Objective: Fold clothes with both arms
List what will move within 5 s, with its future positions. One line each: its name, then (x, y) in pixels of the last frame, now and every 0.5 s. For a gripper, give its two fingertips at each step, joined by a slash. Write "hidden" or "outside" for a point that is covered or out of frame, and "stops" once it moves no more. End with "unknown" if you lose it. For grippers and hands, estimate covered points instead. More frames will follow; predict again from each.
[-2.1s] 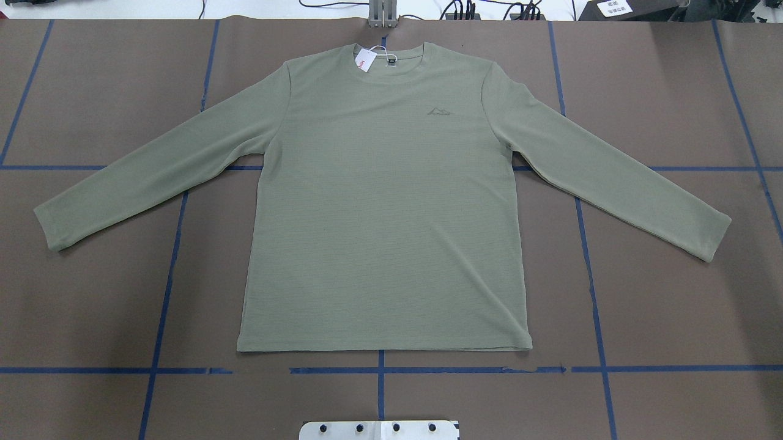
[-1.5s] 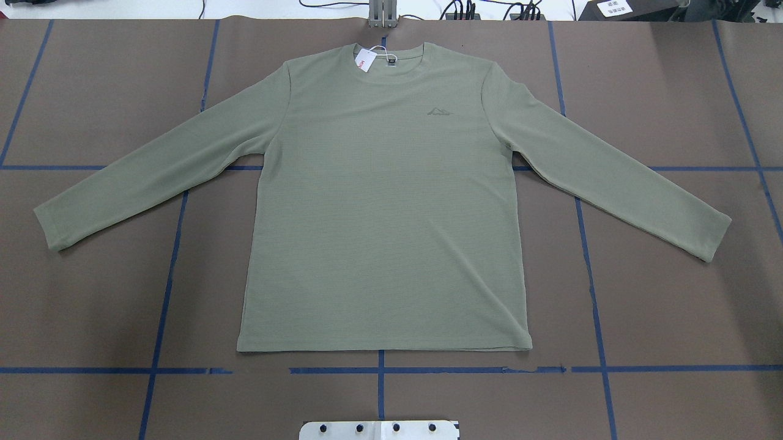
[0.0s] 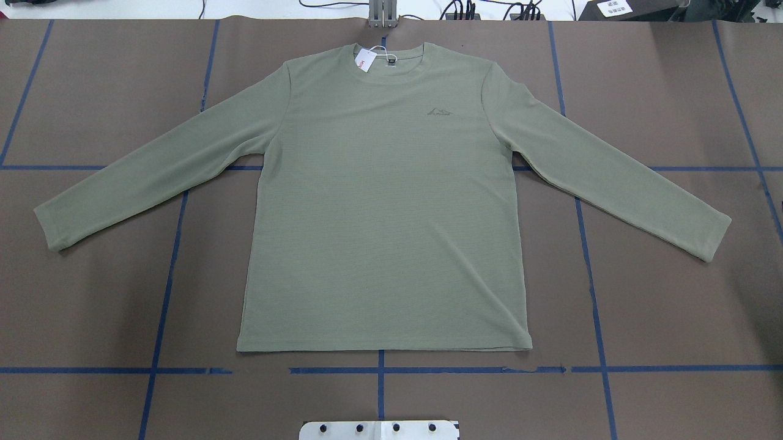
green long-sleeve shirt: (384, 196) (384, 196) (384, 196) (384, 196) (384, 196) (384, 196) (380, 193) (367, 194) (359, 196) stops
robot's right gripper: outside (737, 220)/(770, 222) (704, 216)/(735, 217) (700, 216)/(730, 216) (706, 214)/(717, 214) (701, 199)/(702, 199) (663, 150)/(665, 150) (515, 96)/(517, 97) (371, 72)/(373, 72) (319, 108)/(320, 108) (310, 106)/(312, 107)

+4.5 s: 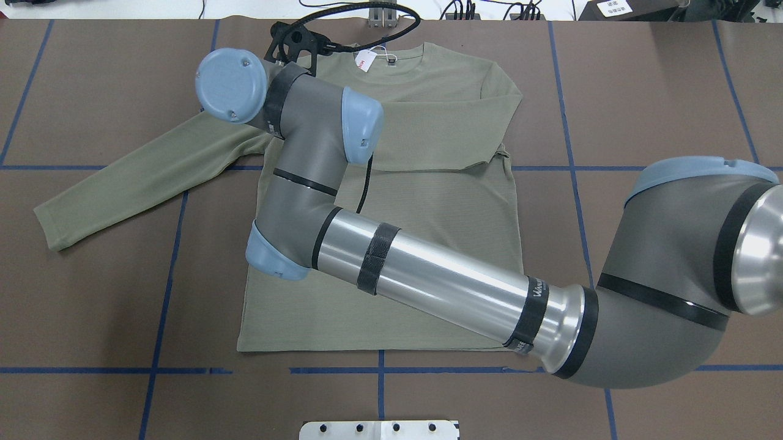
robot's left gripper: outside outside outside outside outside outside/(2, 194) (17, 210)/(52, 238) (38, 229)/(69, 253) (44, 235)/(65, 252) (55, 240)/(61, 245) (76, 210)/(77, 211)
robot's right gripper: (320, 107)/(321, 108) (310, 106)/(311, 107) (298, 95)/(322, 104) (303, 66)/(351, 77) (432, 60)/(485, 61) (630, 78)/(678, 67) (743, 117)/outside (754, 126)/outside stops

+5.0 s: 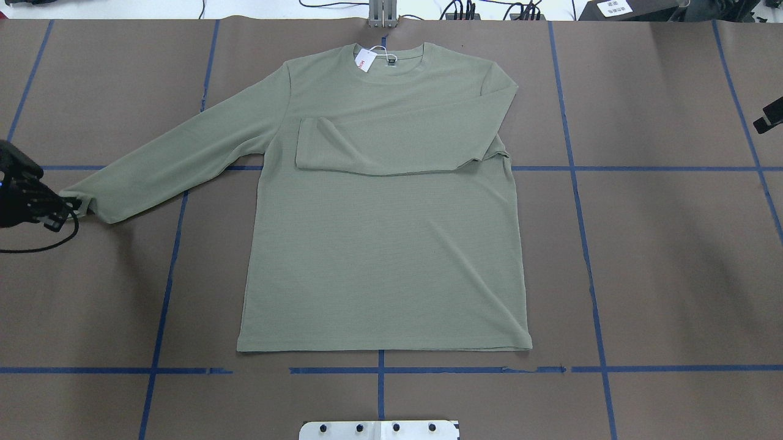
green long-sleeve shirt: (361, 198) (370, 199) (378, 200) (382, 201) stops
robot's left gripper: (79, 201)/(80, 202) (129, 106)/(130, 106) (243, 47)/(244, 48) (378, 59)/(379, 59) (445, 117)/(445, 117) (469, 135)/(475, 136) (428, 129)/(471, 136) (318, 109)/(361, 121) (220, 95)/(260, 115) (191, 100)/(227, 122) (188, 102)/(224, 124)
robot's right gripper: (757, 129)/outside (763, 136)/outside (767, 134)/outside (768, 133)/outside (769, 132)/outside (769, 131)/outside (745, 121)/outside (630, 109)/(671, 92) (484, 125)/(529, 112) (411, 137)/(453, 128) (403, 152)/(437, 145)

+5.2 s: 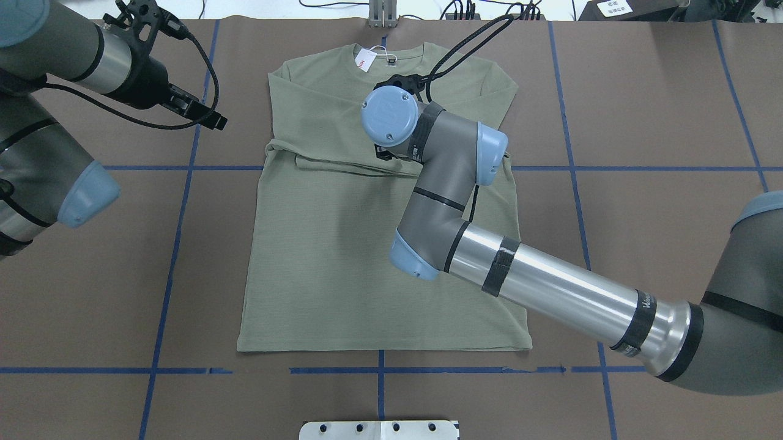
robot's left gripper: (188, 102)/(224, 124) (188, 102)/(224, 124) (189, 102)/(224, 125) (189, 103)/(225, 125) (191, 104)/(228, 124) (192, 105)/(229, 124) (192, 105)/(230, 125) (193, 113)/(233, 127) (201, 188)/(242, 191) (230, 270)/(261, 263) (233, 323)/(264, 315)
robot's right gripper: (404, 154)/(435, 148) (408, 159)/(434, 153) (417, 158)/(428, 155) (426, 148)/(426, 147) (467, 127)/(467, 126) (491, 130)/(492, 129) (485, 134)/(497, 128) (459, 143)/(499, 135) (502, 189)/(548, 194) (527, 261)/(571, 274) (533, 296)/(574, 309)

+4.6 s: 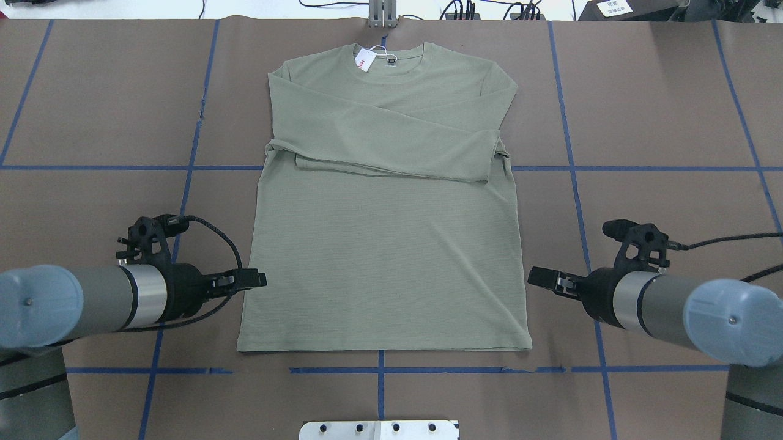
robot's left gripper: (233, 287)/(264, 280) (233, 328)/(263, 320) (232, 337)/(263, 329) (236, 338)/(263, 332) (245, 344)/(261, 340) (251, 345)/(257, 343) (261, 341)/(263, 341) (266, 338)/(268, 337) stops
robot's right gripper: (530, 276)/(573, 289) (533, 297)/(574, 311) (532, 297)/(574, 311) (532, 297)/(574, 310) (532, 298)/(574, 311) (532, 298)/(572, 312) (537, 301)/(566, 316) (531, 311)/(561, 328) (510, 322)/(541, 337) (506, 328)/(535, 342) (514, 330)/(527, 336)

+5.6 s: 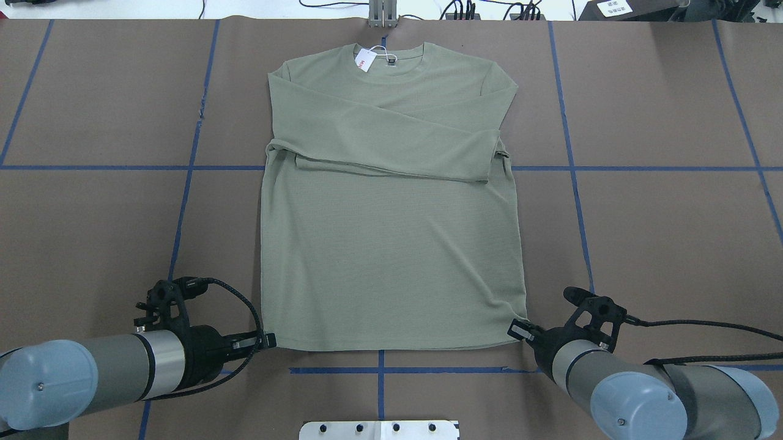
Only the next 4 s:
green long-sleeve shirt: (391, 202) (394, 229) (391, 223) (389, 213) (385, 203) (382, 196) stops
robot's left gripper: (272, 339)/(274, 338) (256, 343)/(258, 343) (227, 346)/(230, 346) (260, 240)/(262, 240) (244, 165)/(246, 165) (243, 137)/(245, 137) (253, 135)/(254, 135) (249, 136)/(262, 136) (222, 163)/(265, 167)
robot's right gripper: (523, 326)/(524, 326) (553, 335)/(554, 336) (575, 334)/(576, 335) (527, 255)/(528, 255) (501, 170)/(502, 171) (498, 125)/(499, 125) (503, 123)/(504, 123) (492, 126)/(511, 130) (475, 124)/(520, 129)

